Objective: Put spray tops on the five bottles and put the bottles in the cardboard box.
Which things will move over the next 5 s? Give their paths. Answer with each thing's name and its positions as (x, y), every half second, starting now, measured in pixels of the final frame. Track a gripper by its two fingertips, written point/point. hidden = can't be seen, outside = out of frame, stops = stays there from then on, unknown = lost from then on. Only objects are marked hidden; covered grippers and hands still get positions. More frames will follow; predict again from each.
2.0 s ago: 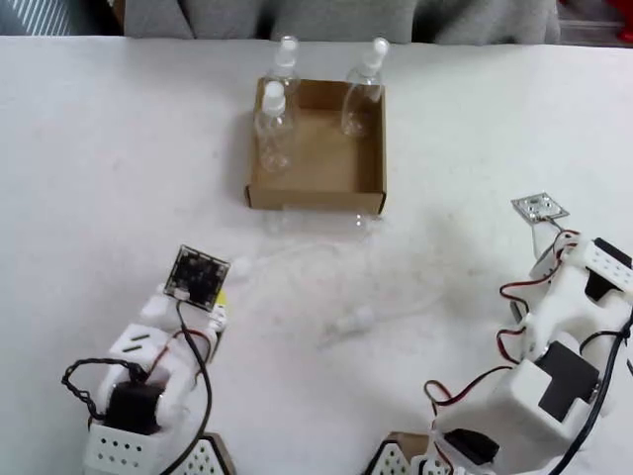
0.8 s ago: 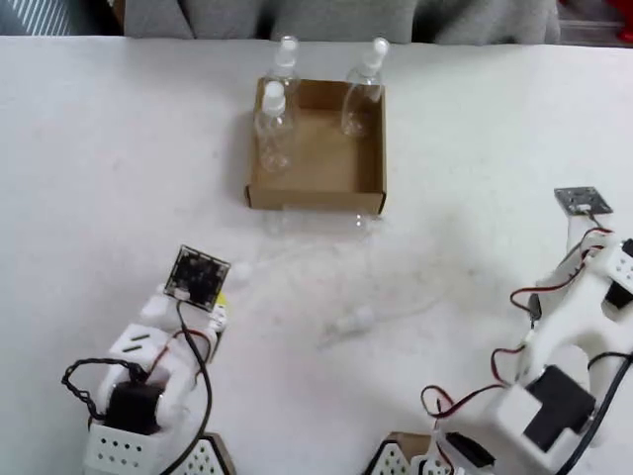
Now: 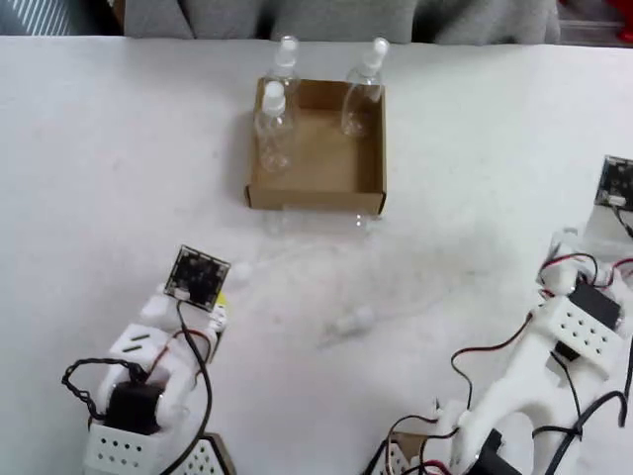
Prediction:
clear plastic bottle: (566, 255) (552, 262) (539, 268) (527, 272) stops
white spray top with tube: (366, 319) (366, 319) (366, 319) (366, 319) (366, 319) (366, 319) (365, 318) (360, 318) (355, 317) stops
left gripper: (216, 285)/(222, 289) (225, 273)/(230, 277) (234, 261)/(239, 264) (246, 251)/(250, 254) (284, 271)/(295, 284) (322, 291)/(339, 313) (351, 306)/(372, 336) (343, 301)/(361, 331) (336, 296)/(349, 326) (320, 300)/(337, 321) (295, 314)/(312, 334)
right gripper: (554, 255)/(593, 269) (539, 255)/(579, 273) (524, 255)/(564, 277) (510, 254)/(551, 279) stops

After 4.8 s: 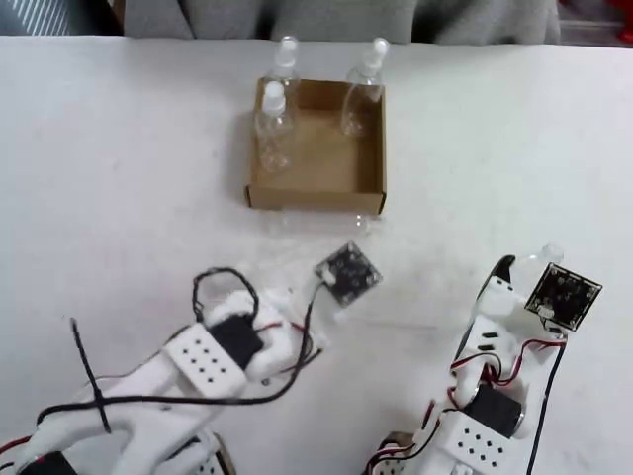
white spray top with tube: (351, 316) (351, 316) (351, 305) (350, 293) (350, 289) (350, 289) (354, 289) (357, 292) (352, 296) (346, 308) (351, 305)
left gripper: (295, 315)/(311, 334) (295, 313)/(315, 332) (313, 291)/(336, 307) (313, 281)/(338, 290) (322, 278)/(363, 277) (324, 277)/(372, 271) (320, 274)/(368, 264) (326, 275)/(371, 267) (335, 279)/(369, 281) (337, 285)/(375, 304) (343, 279)/(378, 290)

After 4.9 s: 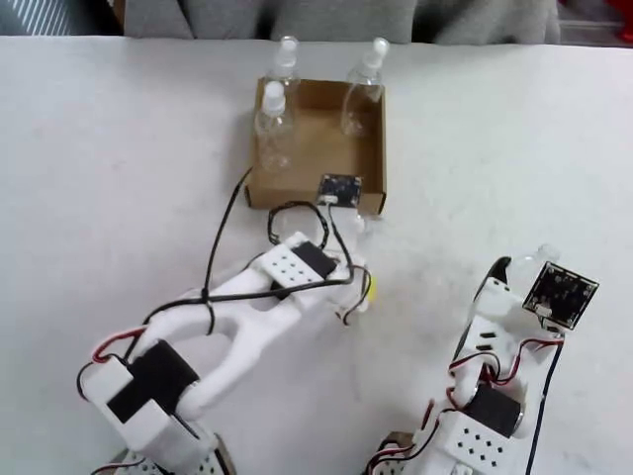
clear plastic bottle: (526, 273) (525, 273) (523, 273) (519, 272) (519, 272) (509, 266) (466, 238) (422, 209) (377, 206) (330, 241) (319, 250)
white spray top with tube: (349, 307) (361, 299) (370, 293) hidden hidden hidden hidden hidden (280, 220) (245, 174) (262, 150)
left gripper: (341, 279)/(375, 292) (349, 277)/(389, 281) (357, 276)/(401, 274) (363, 275)/(399, 278) (362, 274)/(390, 291) (355, 279)/(368, 294) (328, 262)/(346, 275) (301, 245)/(324, 257) (270, 217)/(299, 224) (231, 170)/(267, 171) (248, 144)/(285, 148)
right gripper: (509, 257)/(550, 280) (509, 257)/(549, 280) (507, 257)/(548, 279) (501, 257)/(543, 277) (501, 257)/(543, 277) (491, 251)/(533, 270) (442, 224)/(489, 232) (393, 198)/(445, 194) (346, 198)/(398, 186) (303, 238)/(348, 223) (291, 249)/(336, 231)

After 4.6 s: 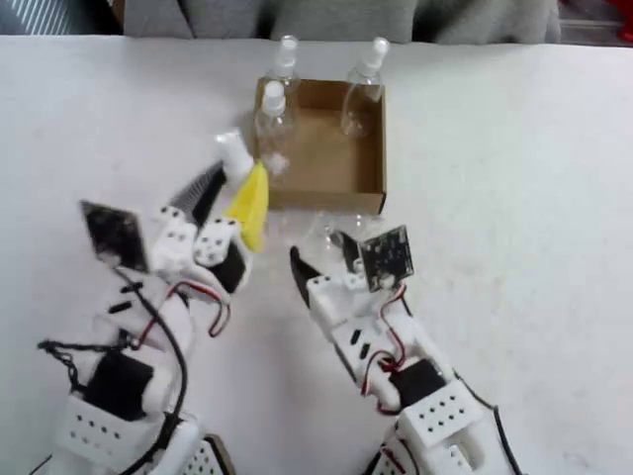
white spray top with tube: (238, 164) (268, 146) (298, 128) (327, 110) (335, 105) (339, 113) (346, 126) (337, 99) (340, 128) (330, 176) (320, 205)
left gripper: (224, 160)/(260, 160) (254, 140)/(291, 145) (284, 119)/(323, 130) (314, 99)/(354, 115) (322, 94)/(361, 110) (327, 100)/(364, 117) (335, 115)/(371, 131) (325, 84)/(365, 102) (329, 118)/(364, 135) (317, 171)/(351, 185) (309, 197)/(340, 213)
right gripper: (294, 246)/(338, 231) (290, 249)/(335, 231) (287, 252)/(332, 231) (283, 254)/(328, 232) stops

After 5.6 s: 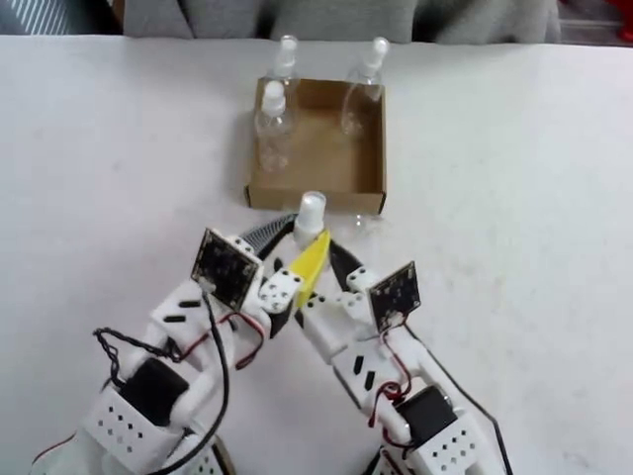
clear plastic bottle: (305, 259) (315, 250) (317, 250) (325, 245) (374, 210) (402, 179) (386, 135) (370, 119) (362, 115) (360, 120) (359, 123)
white spray top with tube: (310, 222) (326, 214) (327, 215) (336, 212) (398, 186) (428, 159) (410, 97) (386, 76) (375, 72) (371, 79) (367, 84)
left gripper: (297, 214)/(328, 230) (301, 223)/(350, 254) (293, 209)/(354, 249) (257, 193)/(276, 205) (214, 229)/(224, 233) (200, 257)/(206, 258) (176, 262)/(182, 263) (182, 262)/(188, 264) stops
right gripper: (277, 257)/(323, 236) (287, 248)/(334, 231) (289, 247)/(338, 230) (298, 240)/(348, 226) (348, 196)/(408, 197) (374, 164)/(441, 166) (361, 129)/(422, 111) (346, 104)/(396, 95) (339, 97)/(384, 91) (337, 101)/(380, 96) (336, 104)/(377, 99)

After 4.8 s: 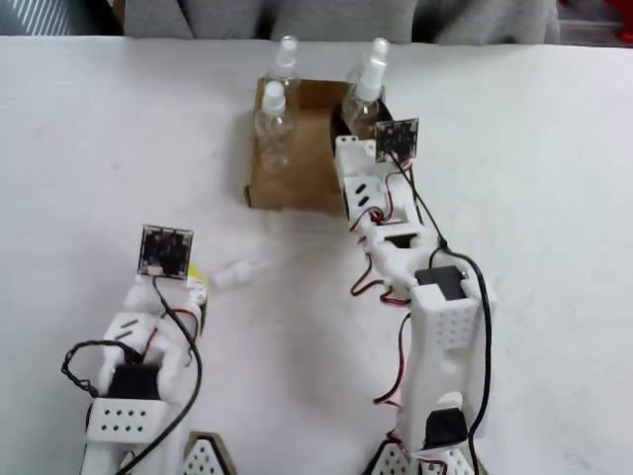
clear plastic bottle: (359, 123) (358, 124) (357, 125) (359, 126) (362, 129) (364, 132) stops
white spray top with tube: (369, 83) (365, 85) (361, 86) (364, 87) (368, 90) (372, 94) stops
right gripper: (336, 104)/(378, 99) (336, 104)/(377, 98) (335, 105)/(376, 97) (337, 107)/(379, 98) (340, 109)/(383, 100) (343, 111)/(400, 106) (345, 106)/(413, 103) (349, 87)/(420, 86) (366, 60)/(444, 62) (389, 94)/(436, 95) (375, 176)/(391, 175)

